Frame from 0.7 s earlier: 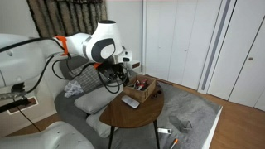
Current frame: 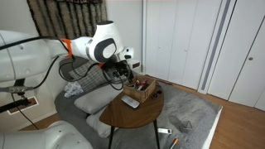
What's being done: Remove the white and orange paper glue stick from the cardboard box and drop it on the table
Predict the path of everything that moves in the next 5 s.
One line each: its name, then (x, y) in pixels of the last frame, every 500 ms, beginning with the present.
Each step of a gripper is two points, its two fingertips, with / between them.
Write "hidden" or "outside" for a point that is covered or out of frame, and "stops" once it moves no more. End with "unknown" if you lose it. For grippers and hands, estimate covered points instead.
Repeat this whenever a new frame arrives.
white and orange glue stick: (140, 87) (140, 87) (140, 87) (140, 87) (140, 87) (140, 87) (140, 86) (141, 77) (144, 89) (145, 96) (144, 97)
gripper: (131, 82)/(122, 76) (146, 76)/(137, 72) (145, 82)/(137, 78) (142, 84)/(135, 81) (143, 85)/(135, 81) (145, 89)/(138, 86) (143, 87)/(140, 86) (144, 70)/(141, 69) (153, 80)/(150, 78) (151, 96)/(150, 93) (150, 101)/(148, 98)

